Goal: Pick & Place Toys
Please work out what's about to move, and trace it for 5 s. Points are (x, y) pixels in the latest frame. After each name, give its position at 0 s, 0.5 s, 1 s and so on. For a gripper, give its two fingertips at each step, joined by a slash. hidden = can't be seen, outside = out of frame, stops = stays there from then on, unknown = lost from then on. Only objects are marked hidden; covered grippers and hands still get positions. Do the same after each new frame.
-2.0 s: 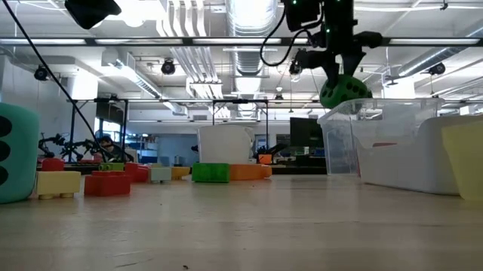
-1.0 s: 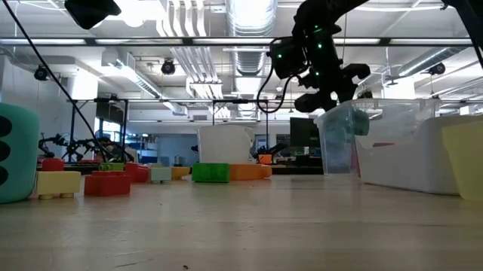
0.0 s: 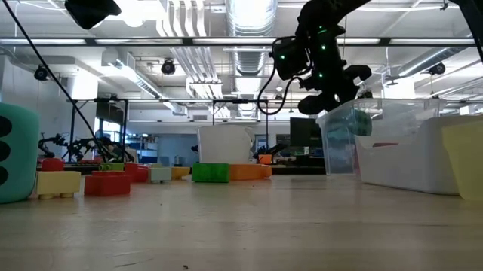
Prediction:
robot's right gripper: (341, 126)/(348, 121) (341, 116)/(348, 111) (344, 116)/(352, 111) (349, 124)/(357, 119) (347, 118)/(354, 113) (343, 112)/(350, 107) (340, 124)/(347, 118) (342, 125)/(349, 120) (347, 123)/(353, 117) (343, 116)/(350, 111) (338, 118)/(346, 114)

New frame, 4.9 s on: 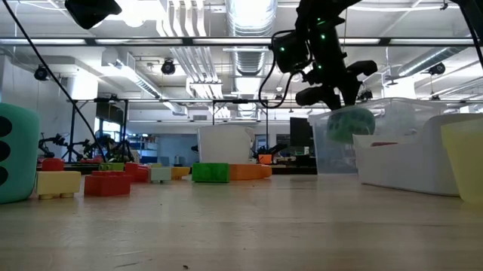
green foam die: (351, 126) (342, 128) (344, 134) (345, 137) (345, 139) (345, 144) (345, 150) (345, 154) stops
clear plastic bin: (376, 138) (368, 137) stops
robot's left gripper: (120, 12)/outside (120, 12)/outside (120, 13)/outside (120, 13)/outside (120, 13)/outside (120, 13)/outside (120, 13)/outside (120, 13)/outside (134, 18)/outside (158, 29)/(164, 7) (168, 61)/(178, 48)
robot's right gripper: (342, 118)/(349, 114) (333, 117)/(340, 113) (336, 127)/(342, 123) (337, 130)/(344, 126) (335, 131)/(345, 125) (333, 133)/(348, 123) (329, 127)/(348, 116) (337, 105)/(350, 99) (336, 69)/(341, 68) (336, 39)/(337, 39) (323, 51)/(325, 50)

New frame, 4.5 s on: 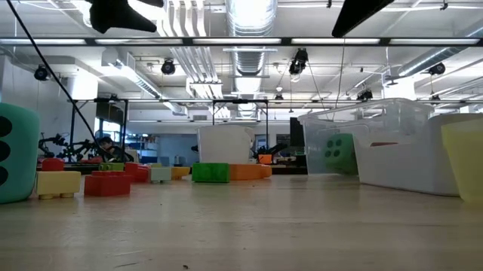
teal foam die: (6, 153) (6, 153) (6, 153) (6, 153) (6, 153) (6, 153) (7, 153) (11, 153) (16, 153) stops
robot's left gripper: (158, 29)/(164, 7) (168, 61)/(178, 48) (135, 112)/(149, 102) outside outside outside outside outside outside outside outside
robot's right gripper: (336, 39)/(337, 39) (323, 51)/(325, 50) (325, 83)/(327, 83) (319, 78)/(320, 78) (319, 80)/(320, 79) (320, 81)/(321, 81) (322, 84)/(323, 84) (321, 84)/(322, 84) (321, 86)/(322, 85) (319, 81)/(320, 81) (312, 80)/(314, 81)

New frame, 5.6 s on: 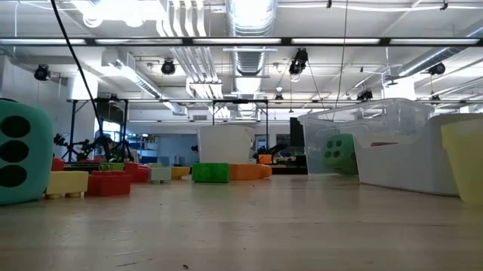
robot's left gripper: outside outside outside outside outside outside outside outside outside (125, 13)/outside (68, 70)/(78, 65)

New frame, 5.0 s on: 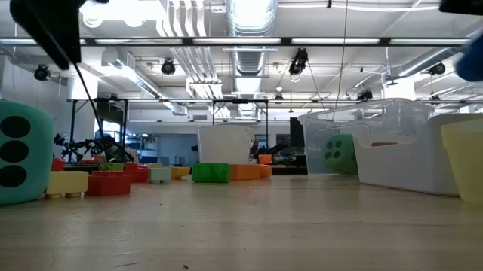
robot's left gripper: (68, 70)/(78, 65) (50, 96)/(60, 105) (56, 100)/(65, 110) (60, 101)/(70, 111) (60, 101)/(70, 111) (60, 102)/(71, 111) (59, 103)/(69, 112) (54, 106)/(65, 114) (41, 122)/(49, 133) (48, 126)/(59, 133) (32, 140)/(38, 150)

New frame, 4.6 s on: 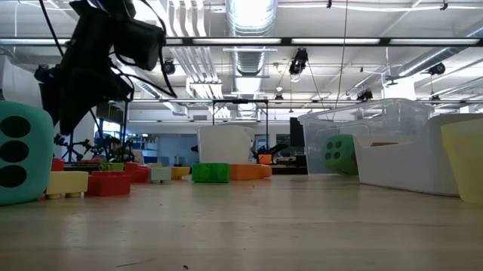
large red toy brick: (43, 172) (52, 172) (61, 172) (71, 172) (73, 172) (73, 172) (73, 172) (73, 172) (95, 158) (170, 66) hidden
robot's left gripper: (49, 126)/(64, 134) (49, 148)/(58, 157) (56, 152)/(71, 157) (86, 146)/(104, 145) (80, 149)/(91, 151) (82, 158)/(97, 159) (74, 177)/(91, 184) (73, 182)/(79, 185) (94, 171)/(100, 171) (175, 86)/(179, 70) outside

